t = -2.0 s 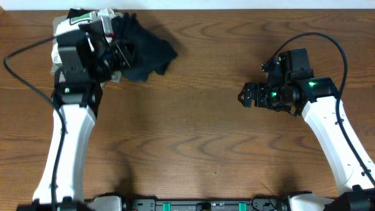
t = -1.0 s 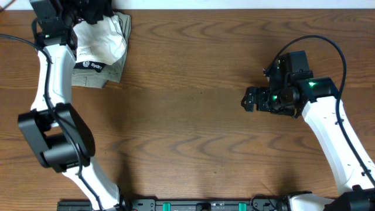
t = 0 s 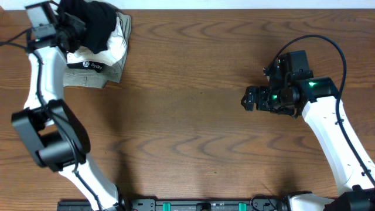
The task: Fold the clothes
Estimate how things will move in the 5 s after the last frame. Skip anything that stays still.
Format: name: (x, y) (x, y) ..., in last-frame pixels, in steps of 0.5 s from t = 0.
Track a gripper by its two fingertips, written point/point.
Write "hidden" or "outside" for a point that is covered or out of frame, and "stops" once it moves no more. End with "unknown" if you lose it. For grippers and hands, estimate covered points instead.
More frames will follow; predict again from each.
black folded garment: (90, 25) (89, 32) (88, 33) (87, 36) stops
robot's left gripper: (80, 25)/(81, 24) (75, 41)/(84, 17) (71, 45)/(81, 19) (60, 38)/(64, 22) (67, 14)/(75, 1) (66, 39)/(80, 28) (58, 11)/outside (84, 33)/(101, 22) (84, 28)/(102, 18) outside (69, 27)/(94, 28)

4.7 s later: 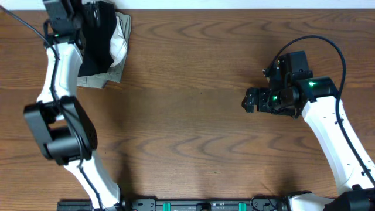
robot's left gripper: (64, 4)/(92, 6) (69, 25)/(93, 26) (53, 13)/(83, 11) (53, 26)/(82, 24) (58, 38)/(85, 35) (36, 8)/(67, 4) outside (73, 18)/(99, 17) outside (63, 29)/(89, 20) (71, 39)/(97, 32)

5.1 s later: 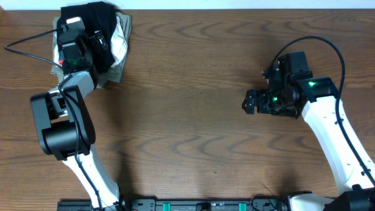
robot's left gripper: (71, 37)/(96, 31) (41, 11)/(74, 2) (51, 33)/(89, 30) (93, 101)/(131, 112) (110, 137)/(149, 158) (116, 135)/(151, 153) stops
robot's right gripper: (243, 105)/(271, 108) (243, 106)/(270, 110) (248, 103)/(277, 106) (270, 123)/(302, 125) (299, 153)/(336, 156) (311, 161)/(349, 167) (311, 161)/(349, 167) (310, 162)/(348, 169) (311, 144)/(352, 151) (286, 121)/(323, 120) (274, 115)/(309, 110)

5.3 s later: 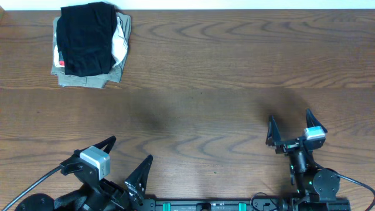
robot's left gripper: (117, 135)/(152, 154) (117, 135)/(152, 154) (117, 135)/(152, 154) (118, 135)/(153, 155) (119, 136)/(153, 156) (125, 132)/(156, 149) (119, 120)/(146, 124) (111, 118)/(137, 116) (97, 120)/(126, 116) stops
robot's right gripper: (271, 115)/(305, 109) (265, 120)/(297, 113) stops

